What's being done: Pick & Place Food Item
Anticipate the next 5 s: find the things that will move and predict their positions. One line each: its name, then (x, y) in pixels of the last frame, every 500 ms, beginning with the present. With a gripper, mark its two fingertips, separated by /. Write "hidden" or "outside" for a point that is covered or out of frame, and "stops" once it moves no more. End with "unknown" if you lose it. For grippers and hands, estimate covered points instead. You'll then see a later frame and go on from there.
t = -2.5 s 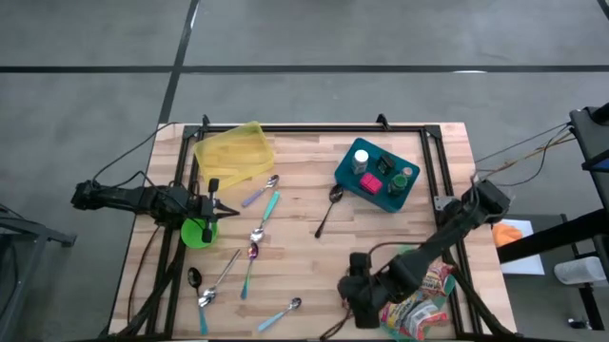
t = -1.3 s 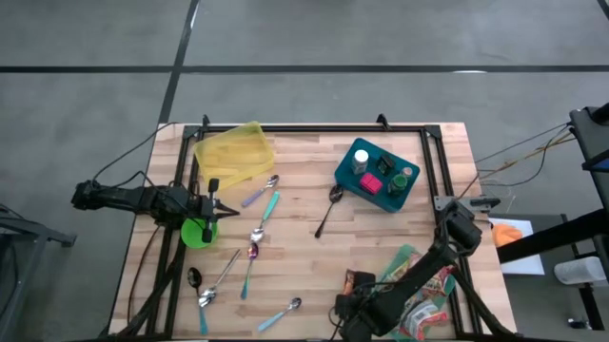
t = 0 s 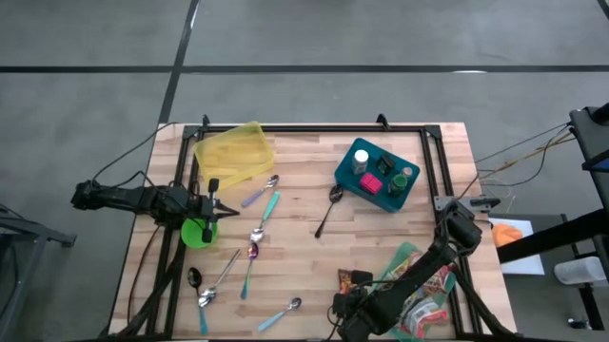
red-brown snack packet: (350, 289) (343, 287) (339, 272) (349, 233) (364, 183) (367, 166) (366, 160) (364, 158) (360, 160) (358, 162) (357, 165)
robot's right gripper: (349, 307)/(349, 303) (342, 306)/(342, 303) (339, 290)/(339, 287) (347, 251)/(348, 247) (357, 197)/(359, 194) (360, 179)/(361, 177) (358, 168)/(360, 166) (357, 172)/(358, 170) (351, 172)/(353, 170) (347, 175)/(351, 170) (344, 178)/(352, 169)

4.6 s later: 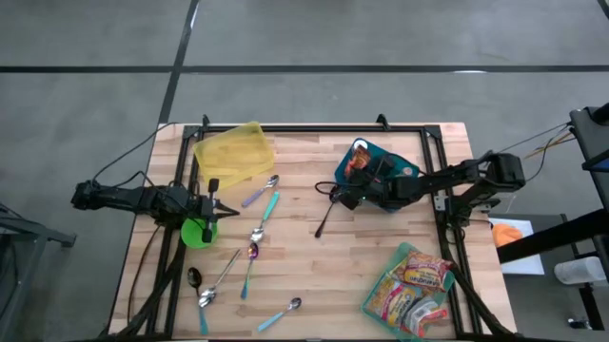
robot's right gripper: (346, 176)/(351, 170) (344, 178)/(352, 168) (339, 180)/(350, 167) (336, 181)/(348, 168) (327, 204)/(330, 184) (339, 223)/(335, 201) (373, 217)/(369, 196) (387, 217)/(384, 197) stops

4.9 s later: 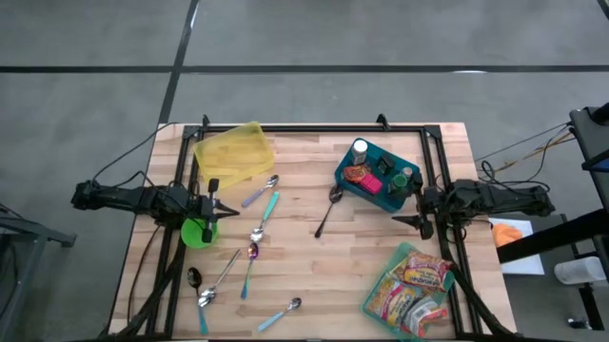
robot's left gripper: (239, 214)/(239, 214) (239, 214)/(239, 214) (240, 213)/(240, 213) (252, 201)/(252, 201) (257, 212)/(257, 212) (257, 214)/(268, 222) (261, 221)/(269, 228) (261, 219)/(268, 224) stops

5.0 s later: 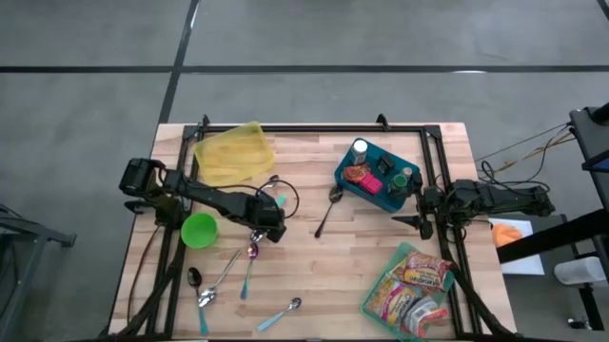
spoon with mint handle: (267, 219) (271, 209) (258, 180) (240, 157) (225, 151) (221, 155) (219, 160) (218, 165) (221, 165) (225, 164) (227, 165)
robot's left gripper: (265, 222)/(265, 223) (269, 212)/(269, 213) (257, 186)/(257, 186) (241, 161)/(241, 161) (225, 155)/(226, 155) (218, 169)/(219, 169) (215, 173)/(215, 173) (217, 171)/(223, 171) (227, 166)/(238, 168) (241, 157)/(251, 162) (245, 164)/(255, 169)

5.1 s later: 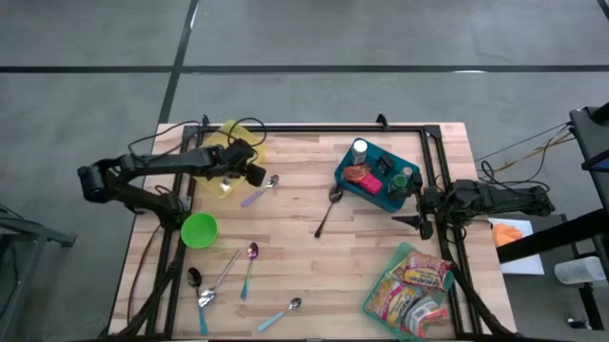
robot's left gripper: (246, 166)/(256, 171) (254, 169)/(255, 170) (260, 169)/(261, 169) (257, 170)/(257, 170) (255, 167)/(260, 174) (254, 162)/(263, 171) (258, 177)/(268, 186) (259, 184)/(268, 192) (257, 186)/(267, 195) (261, 189)/(266, 194) (265, 190)/(265, 190)

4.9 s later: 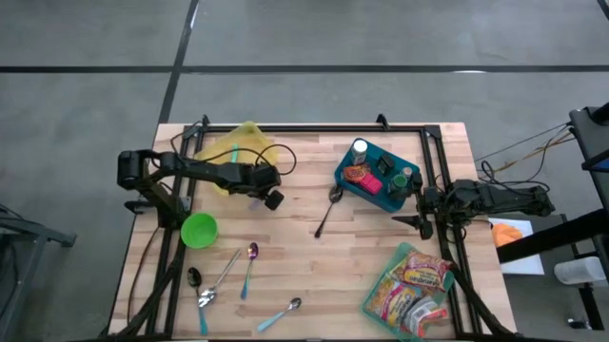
robot's left gripper: (265, 190)/(265, 190) (266, 191)/(266, 191) (271, 199)/(271, 199) (271, 198)/(271, 199) (272, 195)/(277, 200) (280, 188)/(285, 194) (274, 189)/(282, 197) (273, 192)/(280, 200) (274, 197)/(277, 200) stops

